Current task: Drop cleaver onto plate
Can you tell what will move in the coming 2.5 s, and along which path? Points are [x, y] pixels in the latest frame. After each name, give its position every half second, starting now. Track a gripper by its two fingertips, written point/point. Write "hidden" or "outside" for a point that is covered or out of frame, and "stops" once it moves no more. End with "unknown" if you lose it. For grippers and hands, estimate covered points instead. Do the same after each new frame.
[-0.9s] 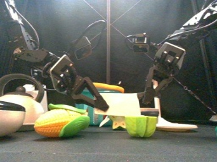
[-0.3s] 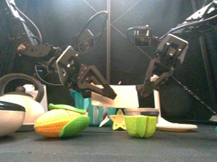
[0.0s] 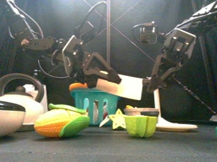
white toy cleaver with black handle: [124, 86] [160, 92] [168, 105] [169, 109] [175, 116] [184, 124]
left gripper: [120, 81]/[115, 81] [103, 53]/[104, 60] [87, 44]/[89, 52] [87, 45]/[89, 53] [87, 47]/[89, 55] [87, 47]/[89, 55]
right gripper: [150, 91]/[154, 89] [183, 93]/[188, 90] [193, 105]/[197, 102] [193, 109]/[197, 105] [190, 108]/[201, 104] [188, 103]/[207, 100]

